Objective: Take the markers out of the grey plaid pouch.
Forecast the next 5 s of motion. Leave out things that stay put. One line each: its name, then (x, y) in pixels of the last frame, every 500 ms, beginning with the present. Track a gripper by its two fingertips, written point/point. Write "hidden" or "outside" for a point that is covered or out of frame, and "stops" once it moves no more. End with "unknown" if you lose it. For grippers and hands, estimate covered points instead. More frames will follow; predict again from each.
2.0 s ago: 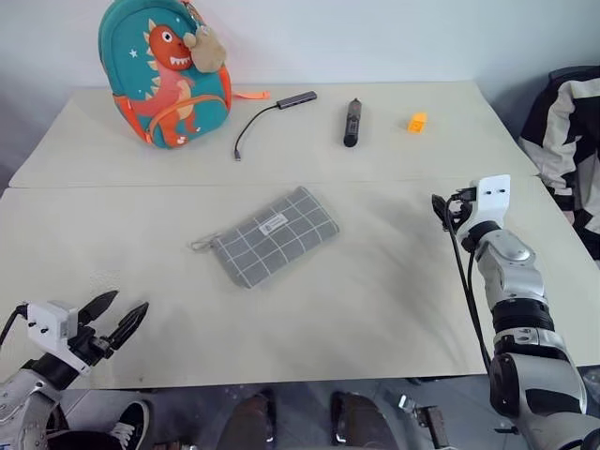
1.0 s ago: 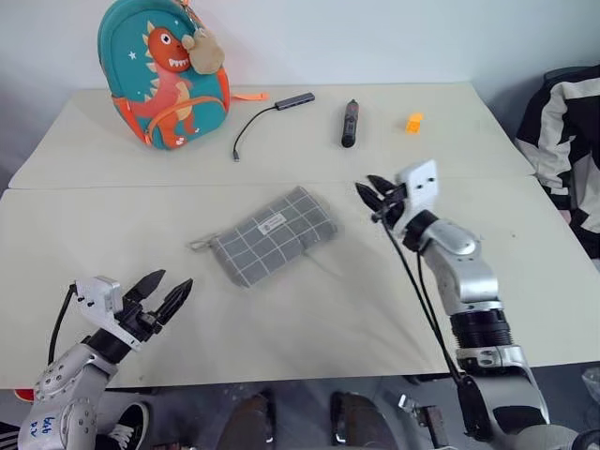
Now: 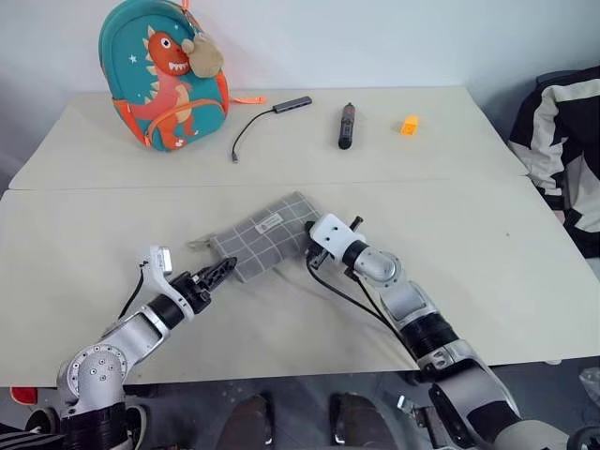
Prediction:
grey plaid pouch: (270, 236) (272, 234) (273, 233) (271, 228) (289, 216) (279, 196) (236, 157) (292, 211) (281, 232) stops
left gripper: (230, 259)/(237, 258) (243, 235)/(249, 234) (241, 243)/(248, 242) (236, 236)/(241, 233) (245, 217)/(251, 217) (237, 200)/(243, 204) (206, 175)/(214, 175) (259, 229)/(264, 233) (277, 249)/(282, 251) stops
right gripper: (305, 242)/(307, 223) (305, 239)/(307, 220) (305, 239)/(307, 221) (296, 220)/(308, 204) (283, 191)/(306, 159) (278, 180)/(301, 145) (281, 188)/(302, 153) (276, 208)/(293, 168) (274, 267)/(286, 232) (277, 260)/(292, 230) (282, 256)/(294, 238)

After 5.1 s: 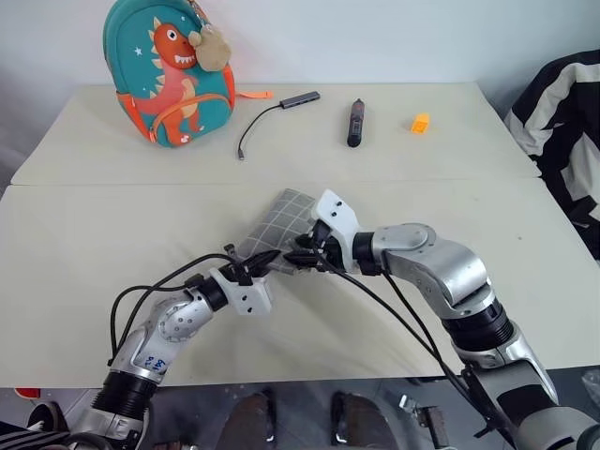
grey plaid pouch: (280, 232) (295, 217) (292, 239) (285, 245) (289, 232) (295, 245) (296, 253) (301, 262) (302, 262) (309, 259) (306, 251)
left gripper: (277, 250)/(281, 252) (267, 243)/(275, 249) (251, 248)/(258, 250) (236, 256)/(244, 258) (243, 247)/(252, 248) (251, 265)/(258, 270) (247, 279)/(255, 287) (258, 287)/(262, 295) (259, 286)/(263, 294) (263, 284)/(269, 292) (263, 279)/(271, 284)
right gripper: (283, 256)/(294, 240) (284, 211)/(288, 207) (314, 177)/(319, 174) (357, 178)/(362, 174) (361, 155)/(365, 152) (360, 184)/(365, 177) (349, 183)/(355, 157) (319, 221)/(320, 217) (306, 241)/(307, 235) (306, 254)/(306, 246) (292, 258)/(292, 246)

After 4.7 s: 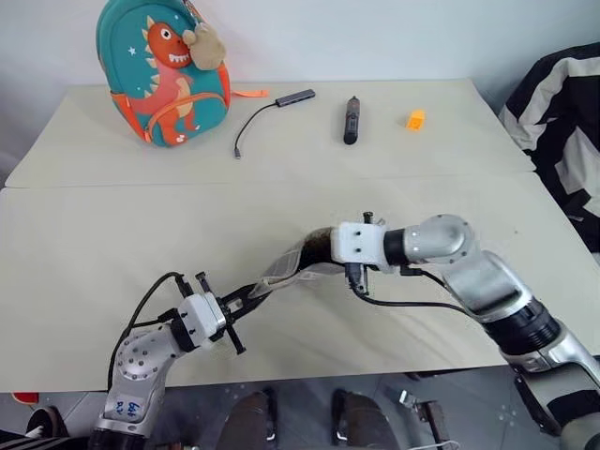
grey plaid pouch: (309, 258) (304, 247) (295, 247) (288, 248) (282, 254) (282, 261) (280, 260) (285, 256) (294, 257) (301, 259) (303, 260)
left gripper: (264, 282)/(271, 290) (262, 277)/(272, 280) (253, 271)/(261, 273) (246, 268)/(253, 269) (246, 269)/(253, 269) (248, 272)/(255, 272) (248, 273)/(255, 273) (252, 267)/(260, 267) (260, 269)/(267, 269) (265, 274)/(273, 276) (267, 280)/(274, 282)
right gripper: (302, 258)/(302, 248) (285, 258)/(285, 245) (279, 258)/(280, 242) (274, 258)/(276, 240) (282, 257)/(284, 239) (283, 263)/(283, 245) (291, 255)/(292, 233) (281, 261)/(281, 244) (287, 268)/(285, 253) (287, 268)/(286, 256) (285, 271)/(284, 262)

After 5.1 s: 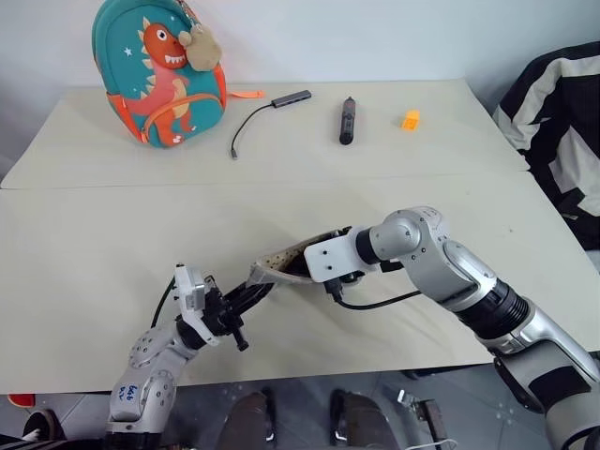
black marker with red ends: hidden hidden (311, 234) (346, 162) (440, 233) (458, 254) (457, 251) (457, 249) hidden hidden (447, 239)
left gripper: (267, 281)/(275, 283) (263, 276)/(271, 278) (260, 274)/(268, 274) (259, 275)/(266, 275) (257, 275)/(264, 275) (257, 275)/(264, 275) (257, 275)/(265, 275) (258, 276)/(265, 276) (263, 276)/(270, 276) (267, 279)/(275, 281) (263, 284)/(272, 290)
right gripper: (284, 272)/(283, 263) (286, 266)/(285, 259) (299, 248)/(302, 237) (342, 180)/(346, 161) (438, 241)/(442, 231) (444, 256)/(448, 243) (388, 240)/(393, 214) (332, 224)/(338, 184) (305, 245)/(308, 215) (289, 268)/(288, 249) (278, 272)/(279, 252)

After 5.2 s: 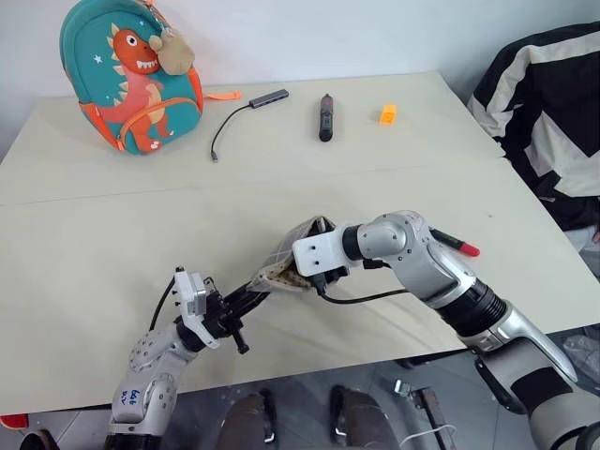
grey plaid pouch: (295, 257) (294, 260) (291, 259) (290, 259) (287, 259) (281, 259) (280, 258) (281, 256) (291, 256) (303, 255) (308, 252)
black marker with red ends: (445, 239) (445, 239) (442, 238) (440, 237) (434, 235) (426, 233) (425, 233) (427, 234) (431, 235) (431, 234) hidden
right gripper: (274, 273)/(276, 252) (273, 277)/(274, 256) (269, 276)/(271, 256) (267, 276)/(269, 256) (264, 276)/(266, 257) (258, 277)/(261, 259) (257, 276)/(261, 257) (258, 274)/(263, 254) (271, 271)/(275, 252) (287, 266)/(289, 249) (296, 260)/(298, 245)

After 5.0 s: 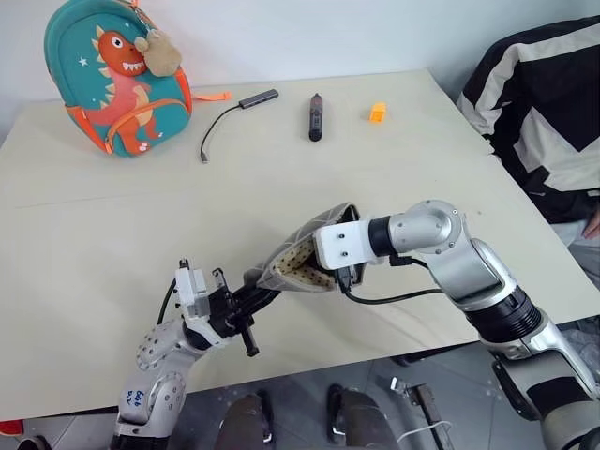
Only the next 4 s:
grey plaid pouch: (308, 252) (304, 258) (295, 261) (284, 246) (276, 244) (255, 237) (233, 232) (195, 235) (170, 242)
green highlighter: hidden hidden hidden (292, 239) (304, 217) (342, 224) (378, 248) (402, 262) (399, 262)
left gripper: (271, 282)/(281, 291) (272, 283)/(282, 292) (266, 287)/(276, 295) (246, 270)/(254, 273) (243, 268)/(250, 268) (223, 261)/(230, 259) (201, 252)/(207, 249) (165, 252)/(171, 249) (138, 267)/(149, 262)
right gripper: (296, 260)/(298, 245) (290, 262)/(291, 250) (286, 258)/(288, 248) (307, 245)/(309, 233) (318, 227)/(321, 210) (339, 223)/(348, 202) (356, 231)/(373, 205) (363, 238)/(384, 206) (352, 249)/(371, 217)

